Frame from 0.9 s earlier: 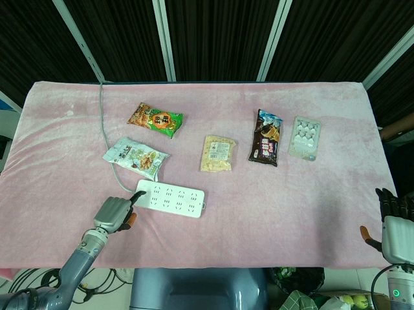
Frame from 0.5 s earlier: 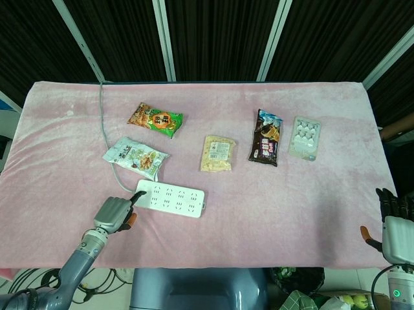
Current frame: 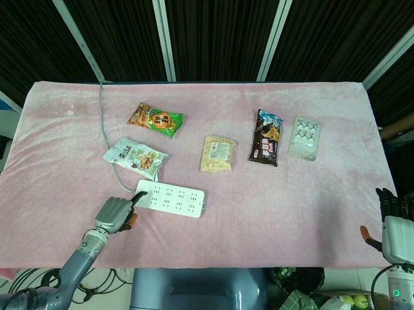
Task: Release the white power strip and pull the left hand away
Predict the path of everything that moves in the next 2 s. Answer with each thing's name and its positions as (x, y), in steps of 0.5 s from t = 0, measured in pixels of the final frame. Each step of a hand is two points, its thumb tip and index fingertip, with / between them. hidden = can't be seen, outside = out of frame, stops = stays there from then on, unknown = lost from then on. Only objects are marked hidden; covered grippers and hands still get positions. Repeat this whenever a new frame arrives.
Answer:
left robot hand: (136, 214)/(147, 193) (136, 214)/(147, 193) (136, 215)/(148, 194) (133, 212)/(142, 196) (115, 211)/(119, 174)

